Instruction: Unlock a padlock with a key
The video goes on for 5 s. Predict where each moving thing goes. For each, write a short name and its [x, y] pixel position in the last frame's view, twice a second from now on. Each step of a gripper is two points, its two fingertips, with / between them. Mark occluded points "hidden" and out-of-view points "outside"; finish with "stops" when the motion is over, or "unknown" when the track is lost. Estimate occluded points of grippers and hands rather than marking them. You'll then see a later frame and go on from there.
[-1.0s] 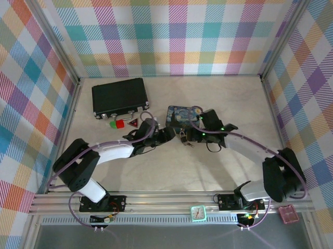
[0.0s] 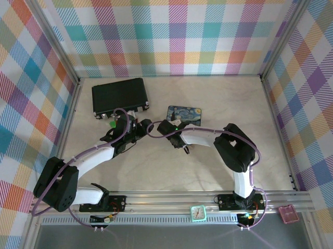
keys on a ring: hidden hidden hidden hidden hidden hidden [182, 144] hidden hidden [221, 148] [222, 150]
left gripper: [152, 128]/[151, 126] [152, 124]/[151, 121] [157, 120]/[155, 117] [165, 117]/[164, 114] [168, 118]/[167, 114] [169, 118]/[168, 114] [166, 117]/[165, 113] [153, 115]/[151, 112] [135, 120]/[134, 117] [126, 126]/[124, 123] [121, 129]/[119, 126]
right gripper: [171, 130]/[173, 127] [172, 131]/[175, 127] [174, 131]/[177, 128] [176, 131]/[178, 129] [176, 129]/[178, 127] [176, 130]/[178, 128] [175, 133]/[177, 130] [187, 131]/[189, 128] [216, 131]/[216, 127] [219, 140]/[221, 136] [216, 130]/[218, 125]

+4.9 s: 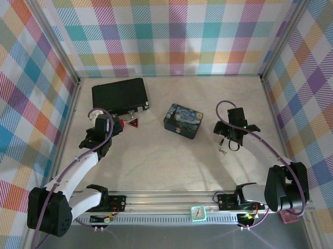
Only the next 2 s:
left gripper: [122, 129]/[120, 126] [118, 131]/[115, 129] [120, 129]/[107, 130] [123, 121]/[96, 125] [122, 118]/[96, 120]

